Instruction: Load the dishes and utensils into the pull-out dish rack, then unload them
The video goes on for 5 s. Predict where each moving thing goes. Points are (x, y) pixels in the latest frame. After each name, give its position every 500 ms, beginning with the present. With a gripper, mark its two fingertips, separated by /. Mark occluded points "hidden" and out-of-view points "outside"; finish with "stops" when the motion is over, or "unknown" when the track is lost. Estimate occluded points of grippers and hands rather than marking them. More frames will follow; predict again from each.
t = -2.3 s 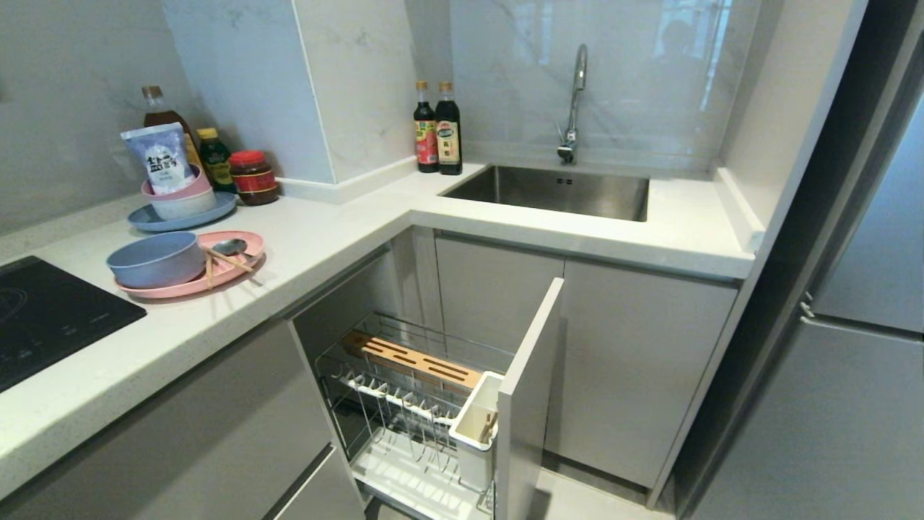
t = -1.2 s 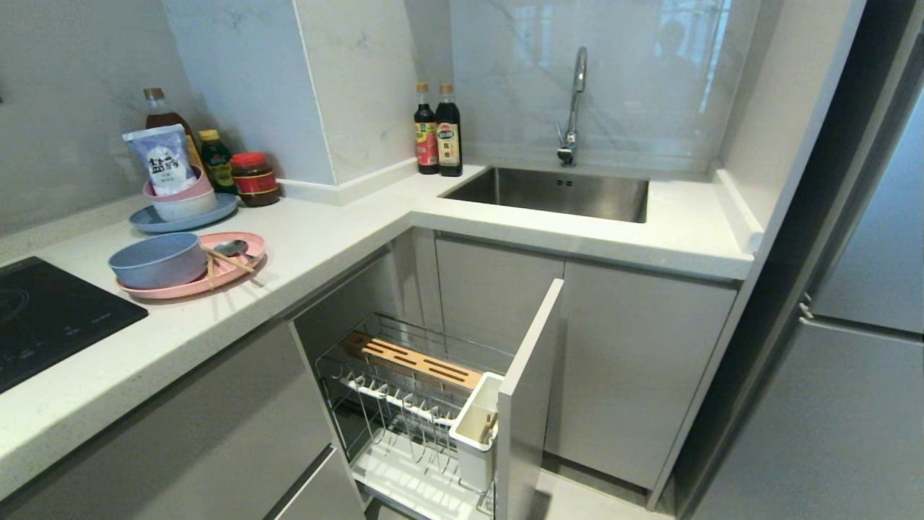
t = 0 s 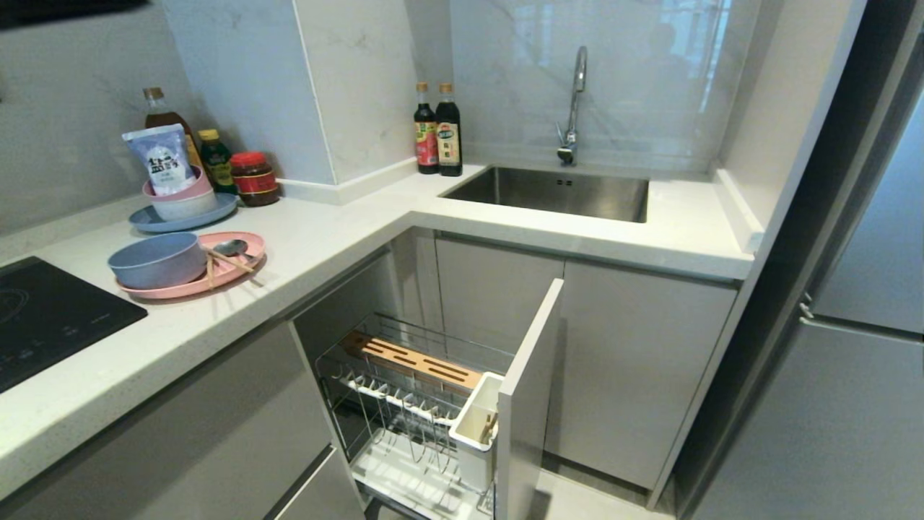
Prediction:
pull-out dish rack drawer: (448, 413) (448, 413) (448, 413) (448, 413) (448, 413) (442, 411) (436, 409) (422, 404) (405, 397) (386, 391) (367, 384)
robot's left gripper: (176, 12)/(177, 11) (466, 243)/(467, 243) (530, 346)/(532, 347) (537, 377)/(538, 377) (528, 375)/(529, 376) (519, 370)/(521, 370) (506, 357)/(507, 357) (491, 354)/(492, 355) (468, 340)/(469, 340) (443, 327)/(444, 327) (412, 317)/(413, 317)

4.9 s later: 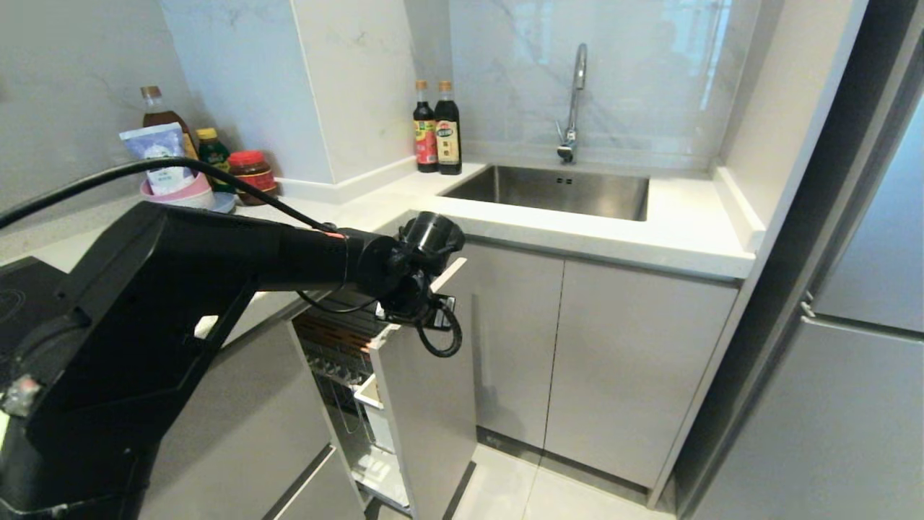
pull-out dish rack drawer: (371, 386) (355, 380) (341, 374) (320, 367) stops
robot's left gripper: (418, 319)/(419, 319) (394, 311)/(395, 311) (372, 305)/(373, 305) (345, 298)/(346, 298) (342, 300)/(343, 301) (349, 301)/(350, 301) (355, 261)/(356, 261) (280, 175)/(282, 175) outside outside outside

